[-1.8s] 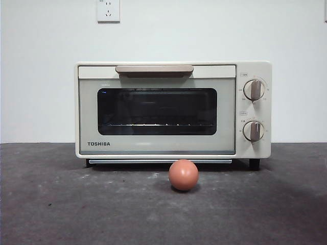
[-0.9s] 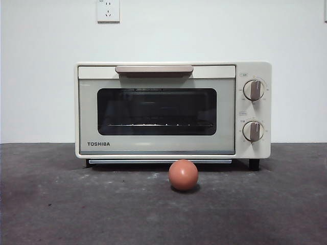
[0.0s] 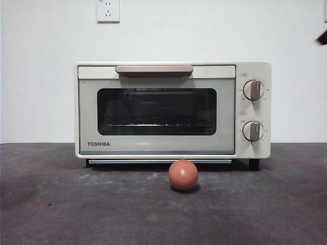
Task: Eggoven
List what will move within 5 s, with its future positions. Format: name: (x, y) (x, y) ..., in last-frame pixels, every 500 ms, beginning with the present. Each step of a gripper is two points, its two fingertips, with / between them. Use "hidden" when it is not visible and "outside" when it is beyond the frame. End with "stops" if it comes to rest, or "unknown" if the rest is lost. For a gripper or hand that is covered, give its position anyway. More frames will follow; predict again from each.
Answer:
brown egg: (183, 175) (183, 175) (183, 175) (183, 175) (185, 173) (216, 64) hidden hidden hidden hidden hidden
toaster oven door: (157, 109) (157, 109) (157, 109) (157, 109) (157, 109) (157, 109) (157, 109) (157, 109) (156, 109) (154, 128) (152, 158)
left gripper: outside outside outside outside outside (58, 17)/(61, 13) (104, 38)/(106, 35) (137, 59)/(139, 56) (151, 69)/(154, 66) (171, 83)/(175, 79) (183, 101)/(188, 97)
right gripper: (316, 41)/(326, 51) (186, 109)/(224, 125) (166, 169)/(204, 173) (166, 179)/(202, 183) (168, 181)/(198, 183) (196, 71)/(227, 79) outside outside outside outside outside

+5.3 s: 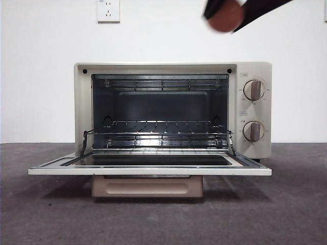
brown egg: (225, 14) (182, 88) (180, 114) (184, 119) (185, 120) (185, 120) (185, 120) (186, 120) (187, 118) (186, 111) (184, 115)
toaster oven door: (152, 165) (152, 165) (152, 165) (152, 165) (152, 165) (152, 165) (152, 165) (153, 164) (155, 156) (157, 114) (158, 109)
left gripper: outside outside outside outside outside outside (35, 91)/(39, 87) (52, 158)/(55, 153) (64, 175)/(67, 170) (84, 121)/(85, 118) (87, 80)/(89, 77)
right gripper: (205, 18)/(233, 32) (165, 91)/(194, 95) (166, 118)/(190, 122) (170, 123)/(194, 127) (169, 117)/(196, 122) (176, 70)/(203, 80) (188, 6)/(218, 21) outside outside outside outside

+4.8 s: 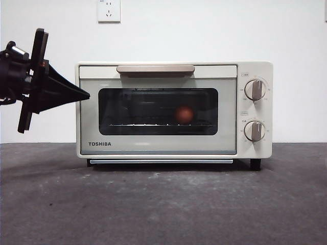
left gripper: (88, 98)/(89, 95) (85, 59)/(87, 55) (41, 27)/(43, 22) (19, 17)/(21, 12) (16, 17)/(18, 12) outside outside outside outside outside outside
right gripper: outside outside (265, 35)/(274, 41) (270, 35)/(277, 40) (274, 35)/(278, 39) (274, 35)/(278, 39) (274, 35)/(278, 39) (274, 35)/(278, 39) (274, 35)/(278, 39) (274, 35)/(278, 39) (277, 33)/(282, 37)

